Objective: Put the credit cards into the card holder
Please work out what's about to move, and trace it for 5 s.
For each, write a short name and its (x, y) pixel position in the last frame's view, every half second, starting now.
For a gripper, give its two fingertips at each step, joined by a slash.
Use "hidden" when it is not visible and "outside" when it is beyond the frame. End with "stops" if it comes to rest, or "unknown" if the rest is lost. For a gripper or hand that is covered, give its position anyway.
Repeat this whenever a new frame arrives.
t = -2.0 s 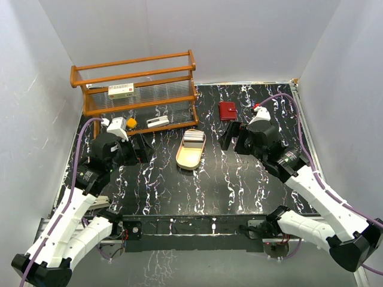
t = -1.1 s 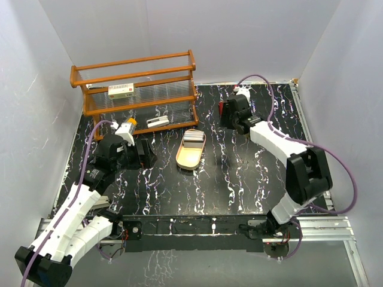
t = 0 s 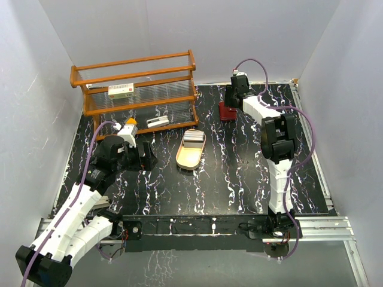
red card holder: (227, 111) (228, 111) (228, 122) (228, 143) (229, 161) (229, 161) (228, 161) (222, 170) (208, 187) (205, 189) (202, 191)
robot's left gripper: (138, 158)/(158, 159) (137, 159)/(157, 160) (136, 159)/(156, 160) (138, 160)/(157, 159) (153, 166)/(168, 165) (160, 176)/(173, 172) (159, 178)/(172, 173) (161, 178)/(173, 174) (162, 182)/(173, 177) stops
robot's right gripper: (228, 104)/(235, 104) (229, 107)/(234, 108) (236, 116)/(239, 116) (238, 138)/(242, 138) (228, 159)/(232, 159) (225, 166)/(232, 165) (227, 153)/(236, 153) (226, 163)/(233, 162) (204, 183)/(211, 183) (197, 184)/(205, 184) (199, 191)/(206, 189)

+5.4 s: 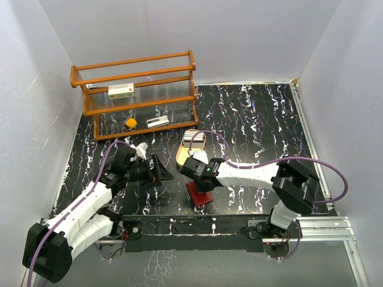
red card holder: (199, 193) (193, 189) (186, 188) (179, 188) (177, 190) (180, 192) (181, 191) (179, 191) (176, 191) (178, 191) (181, 191)
robot's left gripper: (161, 183)/(173, 177) (162, 183)/(173, 177) (169, 186)/(177, 179) (173, 184)/(173, 183) (171, 188)/(172, 188) (164, 190)/(174, 184) (164, 184)/(175, 178) (164, 190)/(174, 184) (164, 190)/(173, 184) (163, 192)/(172, 186) (164, 194)/(172, 188)
robot's right gripper: (202, 189)/(204, 189) (200, 187)/(202, 187) (186, 183)/(187, 183) (181, 184)/(182, 184) (188, 188)/(189, 188) (189, 187)/(190, 187) (185, 185)/(186, 185) (182, 186)/(183, 186) (181, 183)/(182, 183) (198, 187)/(199, 187) (206, 190)/(208, 190)

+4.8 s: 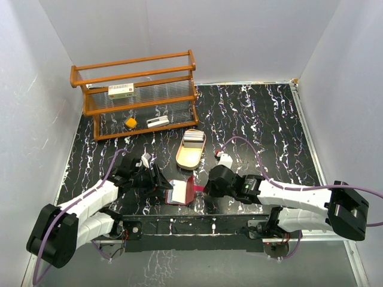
robot's left gripper: (163, 193)/(172, 187) (165, 193)/(173, 187) (163, 196)/(172, 189) (168, 195)/(174, 189) (173, 188)/(177, 182) (173, 188)/(177, 183) (174, 187)/(178, 182) (167, 189)/(174, 183) (168, 191)/(174, 187) stops
robot's right gripper: (204, 189)/(206, 189) (208, 190)/(210, 190) (213, 193)/(214, 193) (213, 194)/(215, 194) (212, 194)/(213, 194) (200, 184)/(208, 184) (190, 182)/(196, 182) (196, 190)/(200, 189) stops

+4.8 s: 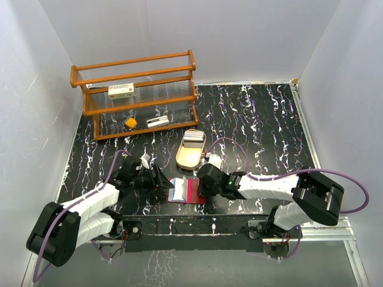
robot's left gripper: (164, 193)/(173, 186) (170, 192)/(176, 185) (173, 188)/(177, 183) stops
robot's right gripper: (198, 190)/(201, 190) (198, 190)/(201, 190) (198, 191)/(200, 191) (191, 190)/(194, 189) (185, 189)/(188, 189) (185, 189)/(188, 189) (186, 190)/(189, 189) (186, 189)/(189, 189) (186, 191)/(189, 190) (185, 190)/(189, 190) (178, 182)/(189, 182)

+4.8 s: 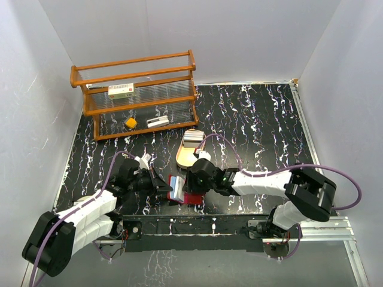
robot's right gripper: (183, 188)/(191, 188) (173, 179)/(187, 179) (174, 181)/(186, 182) (176, 182)/(188, 183) (187, 178)/(200, 178) (175, 176)/(184, 176) (173, 181)/(183, 180) (174, 183)/(183, 182) (178, 182)/(187, 182) (182, 183)/(191, 182) (187, 185)/(196, 184)

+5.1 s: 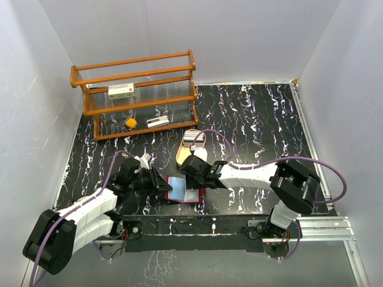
robot's right gripper: (187, 185)/(196, 184) (187, 184)/(195, 183) (174, 179)/(189, 178) (173, 182)/(186, 181) (177, 182)/(190, 181) (193, 182)/(206, 180) (184, 179)/(191, 178) (188, 185)/(192, 184) (188, 182)/(194, 180) (178, 151)/(187, 144) (187, 142)/(195, 131)

